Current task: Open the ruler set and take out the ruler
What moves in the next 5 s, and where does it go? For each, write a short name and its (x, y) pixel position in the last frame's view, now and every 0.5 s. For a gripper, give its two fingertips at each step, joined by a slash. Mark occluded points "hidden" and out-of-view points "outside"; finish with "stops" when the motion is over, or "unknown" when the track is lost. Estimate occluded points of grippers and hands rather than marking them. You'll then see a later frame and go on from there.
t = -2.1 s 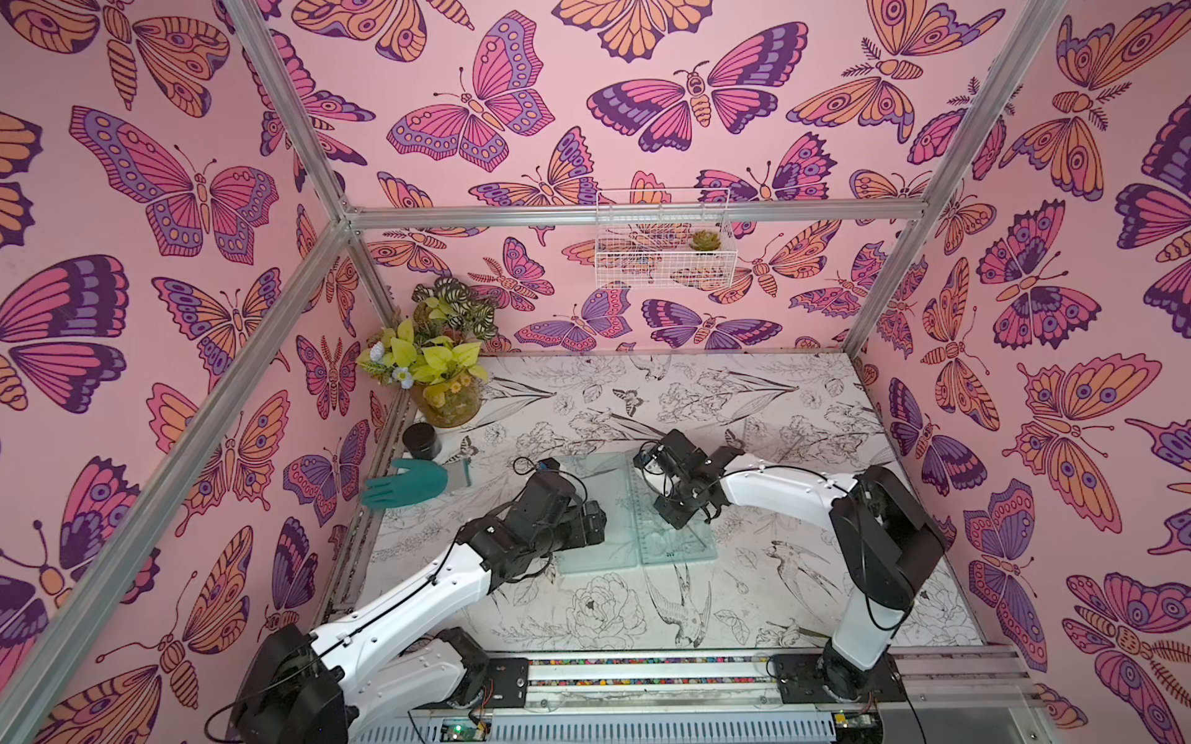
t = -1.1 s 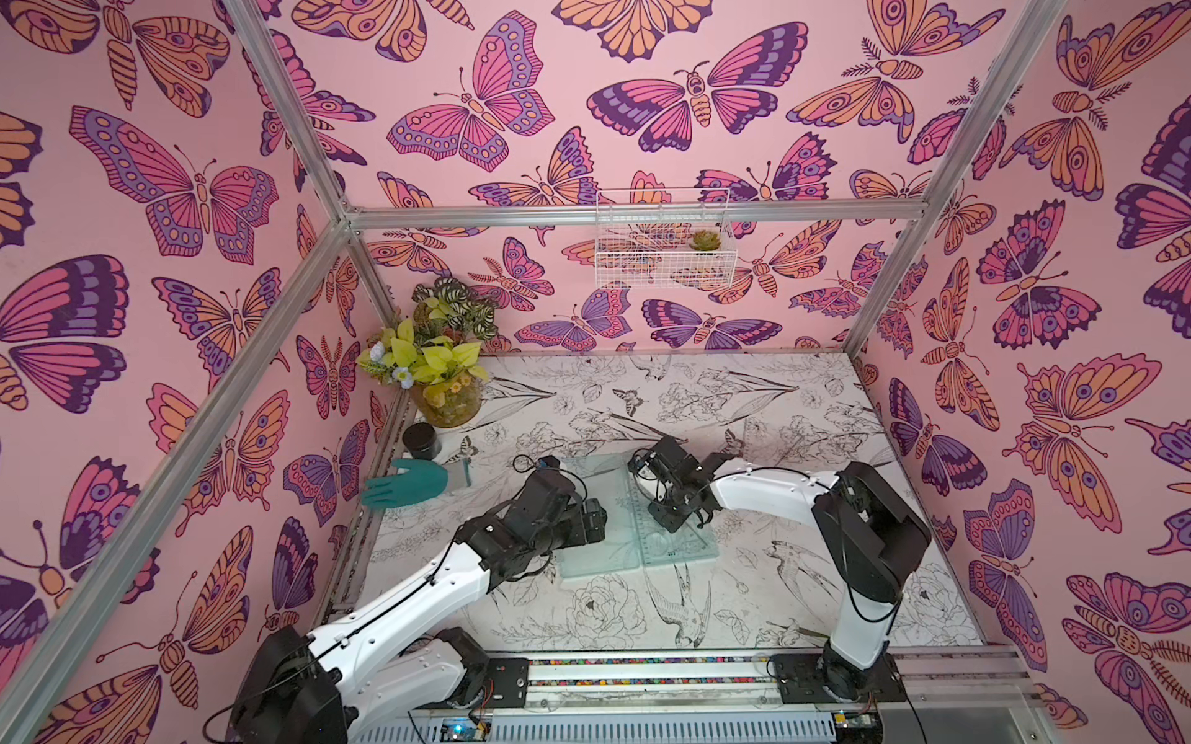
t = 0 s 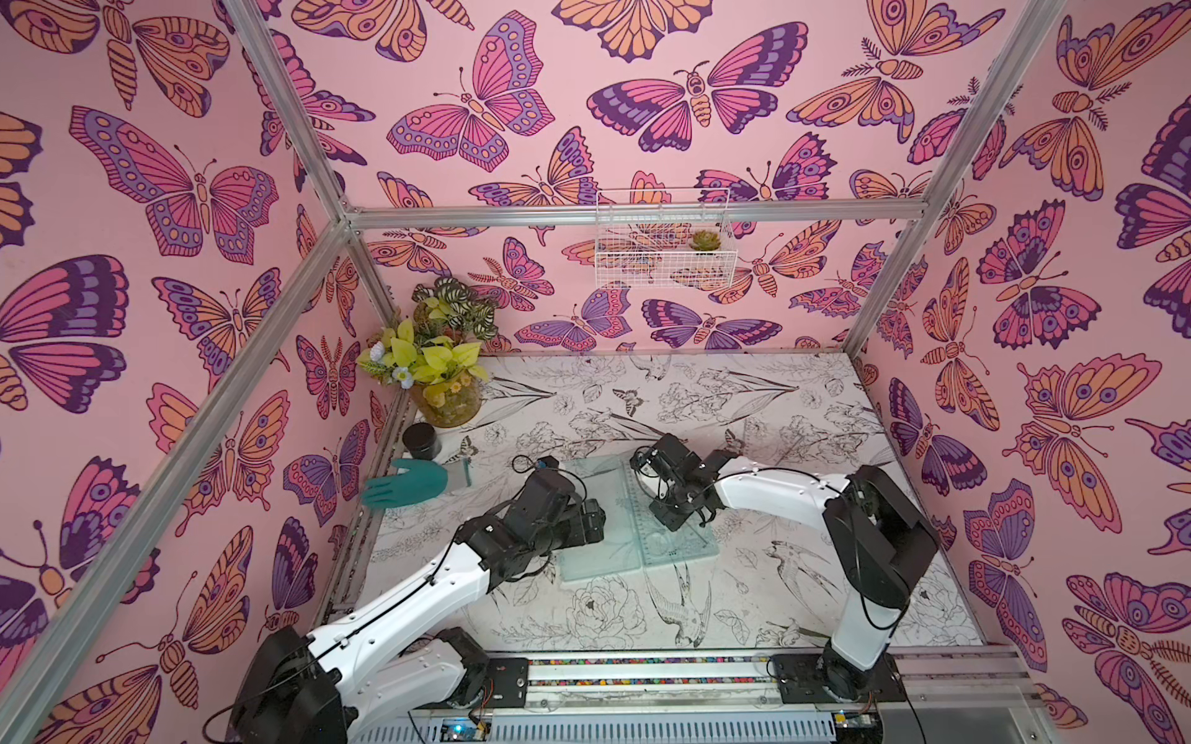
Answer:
robot's left gripper: (561, 523)/(603, 515) (560, 524)/(603, 516) (560, 524)/(603, 516) (561, 522)/(604, 514) (561, 522)/(604, 514) (561, 522)/(604, 514) (561, 523)/(604, 515) (593, 519)/(637, 519) (621, 519)/(657, 520) stops
robot's right gripper: (662, 511)/(666, 507) (660, 515)/(671, 503) (662, 517)/(674, 504) (665, 524)/(676, 512) (669, 521)/(676, 514) (670, 520)/(676, 515) (669, 512)/(676, 505) (710, 475)/(726, 471) (721, 478)/(737, 477) stops

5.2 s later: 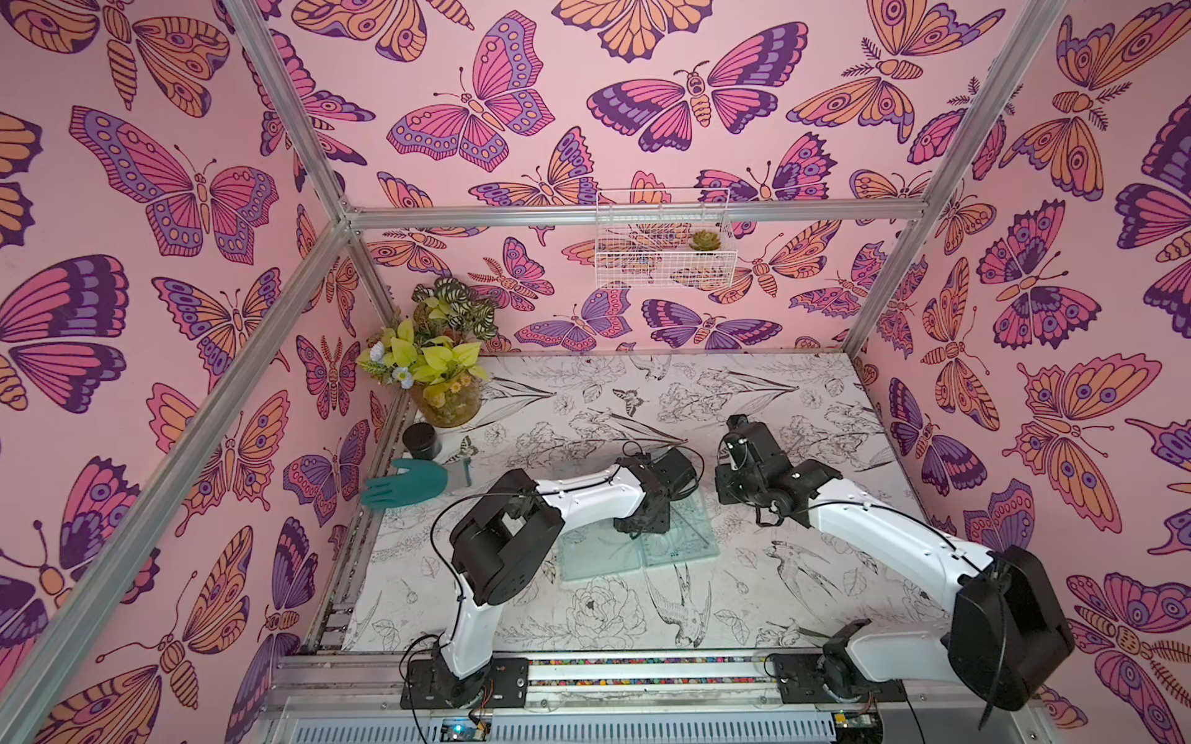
robot's left gripper: (632, 523)/(654, 524) (636, 517)/(650, 518) (626, 516)/(640, 518) (609, 510)/(627, 513) (608, 519)/(626, 521) stops
robot's right gripper: (719, 477)/(735, 476) (718, 475)/(735, 473) (703, 494)/(720, 492) (670, 512)/(682, 510) (658, 506)/(672, 502) (656, 504)/(672, 500) (669, 519)/(686, 515) (681, 540)/(698, 536) (676, 543)/(693, 539) (671, 536)/(688, 531) (665, 536)/(681, 531)

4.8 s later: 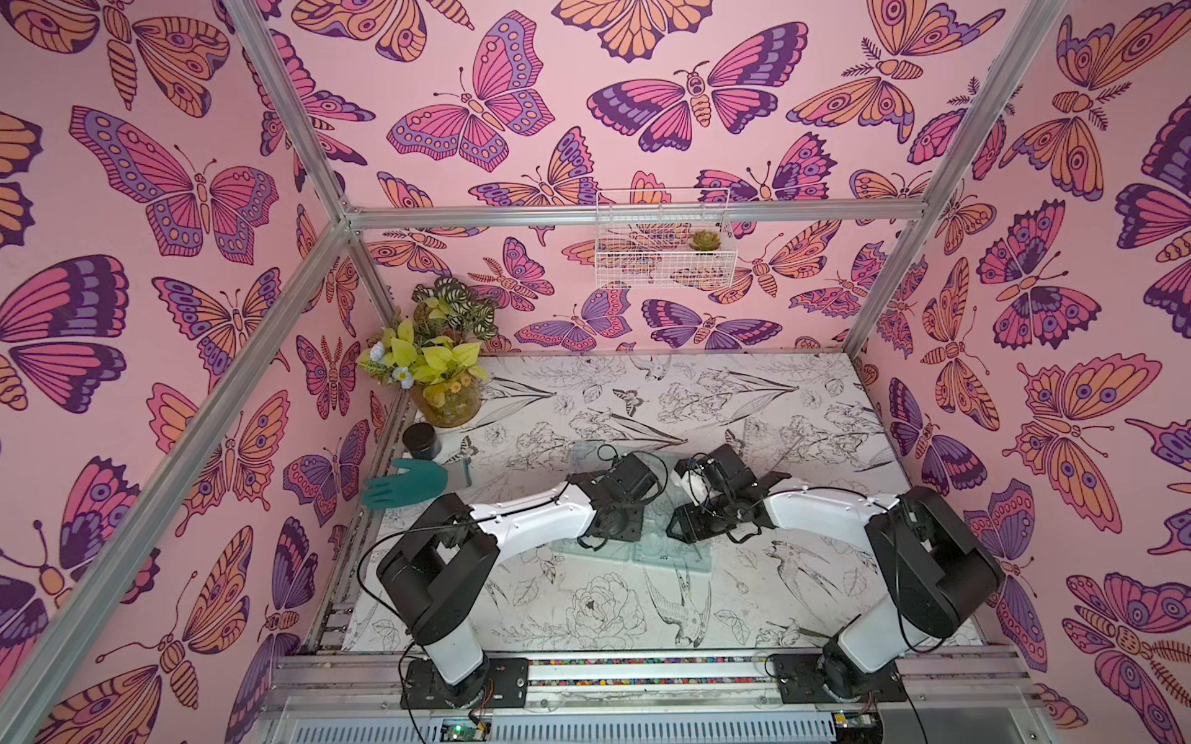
clear triangle ruler: (664, 528) (658, 532) (651, 535) (642, 536) (633, 537) (627, 537) stops
robot's left gripper: (614, 524)/(631, 527) (614, 525)/(631, 527) (614, 525)/(631, 527) (614, 525)/(631, 527) (614, 525)/(631, 527) (602, 519)/(620, 521) (571, 518)/(590, 518) (580, 515)/(591, 515) (588, 513)/(596, 512) (588, 512)/(596, 511) (576, 514)/(592, 513)
robot's right gripper: (667, 533)/(683, 528) (664, 540)/(678, 536) (655, 537)/(666, 535) (649, 533)/(657, 533) (638, 538)/(646, 541) (630, 534)/(638, 537) (630, 534)/(638, 536) (629, 533)/(637, 536) (613, 537)/(621, 539) stops

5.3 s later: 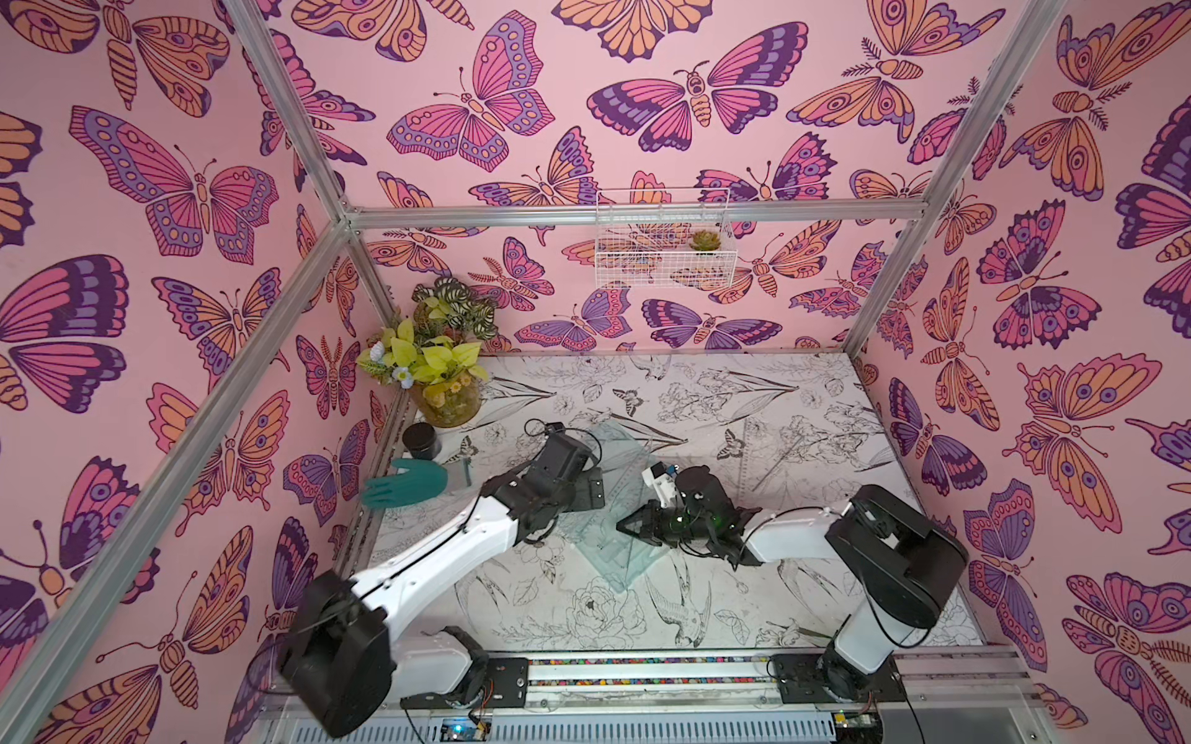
clear triangle ruler: (627, 525) (709, 461) (761, 488) (785, 502) stops
robot's left gripper: (551, 488)/(597, 484) (544, 473)/(593, 471) (576, 488)/(624, 493) (580, 491)/(626, 496) (580, 491)/(626, 496) (579, 491)/(626, 496) (574, 490)/(621, 494) (544, 481)/(592, 474) (513, 514)/(551, 490) (478, 469)/(527, 459) (462, 461)/(510, 456)
robot's right gripper: (617, 527)/(618, 527) (706, 467)/(706, 467) (781, 501)/(781, 502) (788, 508)/(789, 510) (793, 506)/(797, 517) (797, 505)/(803, 521) (811, 509)/(825, 532) (826, 499)/(843, 521) (765, 483)/(784, 492) (763, 471)/(790, 472) (777, 446)/(807, 447)

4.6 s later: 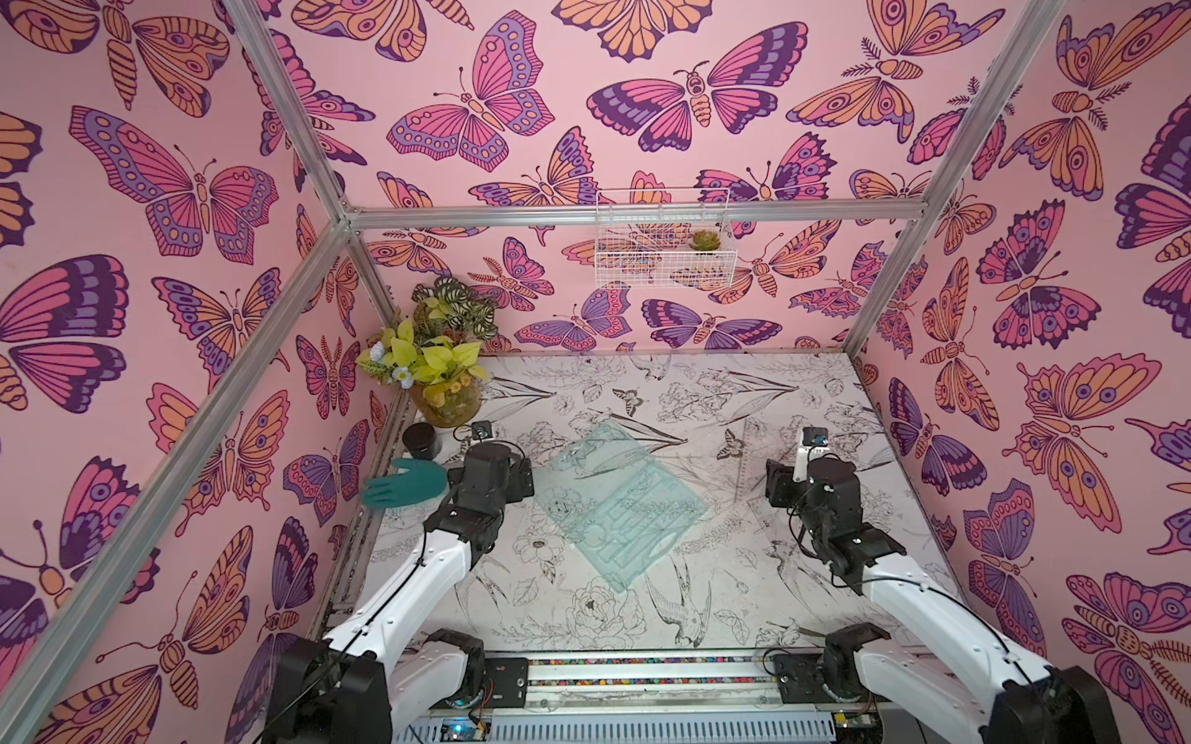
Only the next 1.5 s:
robot's right gripper: (768, 461)/(796, 463) (788, 445)/(817, 448) (788, 460)/(814, 462) (774, 446)/(818, 450)

